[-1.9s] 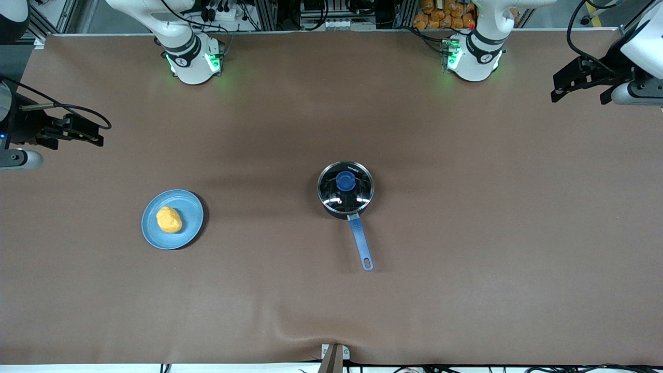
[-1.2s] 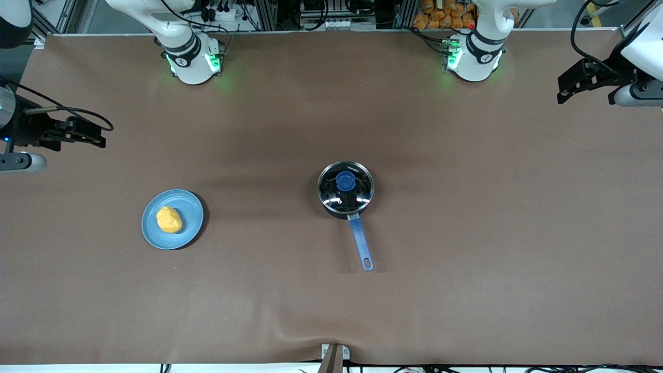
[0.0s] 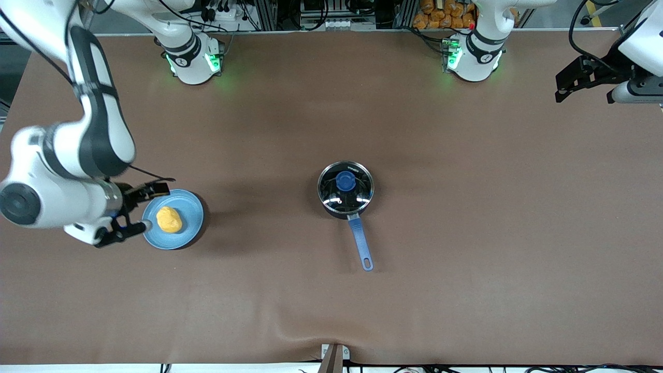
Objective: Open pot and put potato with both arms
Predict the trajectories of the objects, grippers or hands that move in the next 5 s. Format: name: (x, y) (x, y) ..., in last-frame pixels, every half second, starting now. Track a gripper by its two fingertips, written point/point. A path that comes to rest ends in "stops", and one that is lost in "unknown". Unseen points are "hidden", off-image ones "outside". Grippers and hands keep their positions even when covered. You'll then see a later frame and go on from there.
yellow potato: (169, 220) (169, 220) (169, 220) (169, 220) (168, 221) (168, 222) (172, 223) (182, 222) (202, 214) (227, 206) (253, 198)
glass lid with blue knob: (346, 188) (346, 188) (346, 188) (346, 188) (346, 188) (346, 188) (346, 188) (346, 188) (349, 188) (390, 192) (432, 197)
robot's left gripper: (558, 100)/(605, 100) (546, 101)/(594, 103) (499, 119)/(543, 124) (401, 147)/(438, 147) (343, 163)/(375, 155) (331, 178)/(359, 170) (333, 183)/(361, 175) (334, 186)/(362, 178) (336, 185)/(358, 179) (334, 187)/(353, 182) (379, 195)/(400, 187)
robot's right gripper: (138, 204)/(167, 192) (152, 225)/(176, 211) (155, 229)/(177, 214) (155, 226)/(177, 213) (161, 223)/(174, 215) (162, 222)/(176, 212) (164, 224)/(178, 214) (177, 222)/(191, 212) (193, 212)/(209, 204) (211, 202)/(229, 196) (236, 190)/(255, 185)

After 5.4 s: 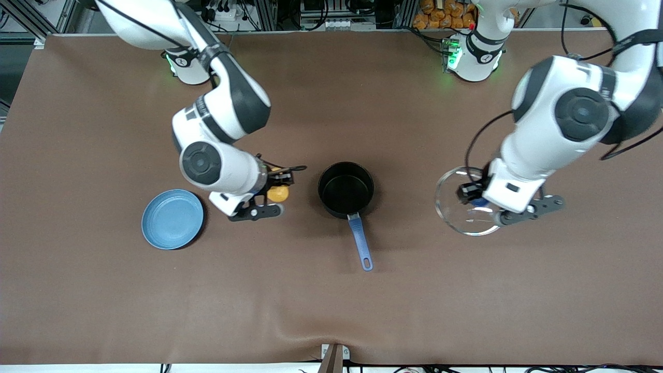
yellow potato: (277, 191) (332, 184) (347, 184) stops
glass lid with blue knob: (469, 201) (500, 204) (505, 210) (496, 212) (484, 209) (480, 207) stops
robot's left gripper: (463, 201)/(485, 194) (496, 204)/(517, 198) (503, 211)/(522, 206) (492, 212)/(510, 208) (481, 209)/(498, 205) (477, 207)/(493, 203) (478, 212)/(503, 207) (526, 210)/(559, 202) (552, 179)/(592, 170) (549, 151)/(592, 143) (541, 140)/(585, 133)
robot's right gripper: (267, 185)/(286, 182) (322, 180)/(341, 177) (336, 179)/(354, 176) (341, 184)/(358, 181) (342, 187)/(358, 183) (343, 187)/(359, 184) (338, 189)/(361, 184) (335, 194)/(362, 189) (309, 195)/(339, 190) (203, 200)/(237, 200) (111, 193)/(149, 189)

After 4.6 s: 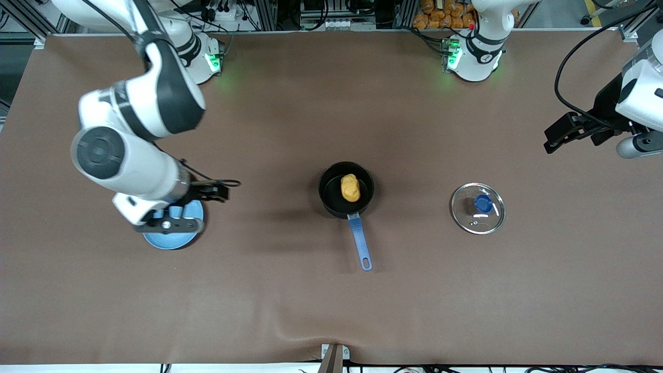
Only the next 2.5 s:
robot's left gripper: (548, 150)/(591, 142) (545, 138)/(589, 131) (553, 138)/(595, 131) (550, 124)/(593, 118) (552, 114)/(595, 108) (558, 112)/(602, 106)
robot's right gripper: (187, 199)/(223, 199) (99, 188)/(137, 185) (74, 163)/(112, 162) (66, 151)/(106, 150) (65, 152)/(105, 151) (61, 155)/(102, 153)

